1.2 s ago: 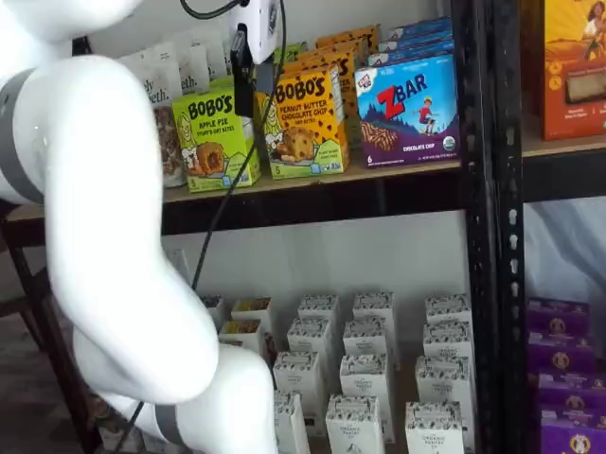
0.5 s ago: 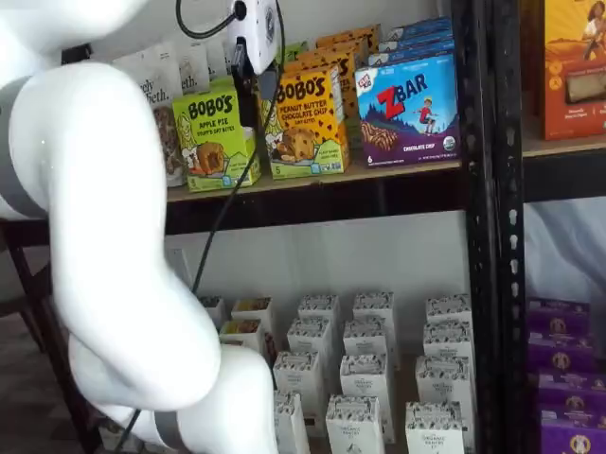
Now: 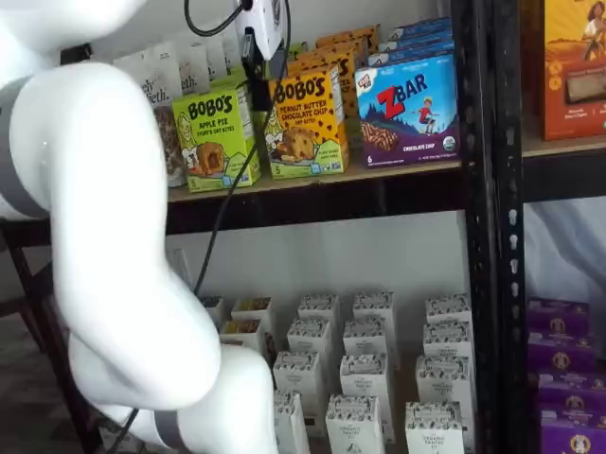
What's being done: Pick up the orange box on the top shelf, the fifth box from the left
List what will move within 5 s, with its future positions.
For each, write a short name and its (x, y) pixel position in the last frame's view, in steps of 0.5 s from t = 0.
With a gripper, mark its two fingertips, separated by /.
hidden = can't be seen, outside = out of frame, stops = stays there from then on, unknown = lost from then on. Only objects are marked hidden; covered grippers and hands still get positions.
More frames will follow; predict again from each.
gripper: (265, 108)/(280, 78) (279, 91)/(291, 58) (289, 82)/(300, 50) (290, 85)/(301, 56) (298, 94)/(309, 65) (303, 92)/(314, 67) (308, 92)/(319, 69) (308, 94)/(319, 75) (308, 99)/(319, 80) (309, 103)/(319, 84) (310, 104)/(317, 90)

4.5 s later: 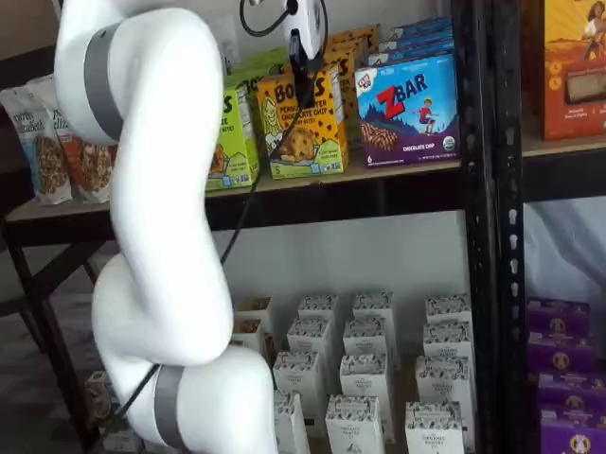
orange Bobo's peanut butter chocolate chip box: (303, 122) (303, 121) (302, 121) (301, 122) (300, 122) (300, 122) (295, 121) (286, 119) (276, 117) (268, 127) (259, 146)
gripper: (309, 103)/(319, 84) (310, 104)/(317, 90) (309, 103)/(316, 91) (309, 103)/(315, 90) (310, 101)/(315, 90) (311, 100)/(313, 95) (308, 99)/(310, 95) (303, 94)/(304, 91) (288, 90)/(291, 86) (279, 100)/(281, 96) (269, 119)/(271, 115)

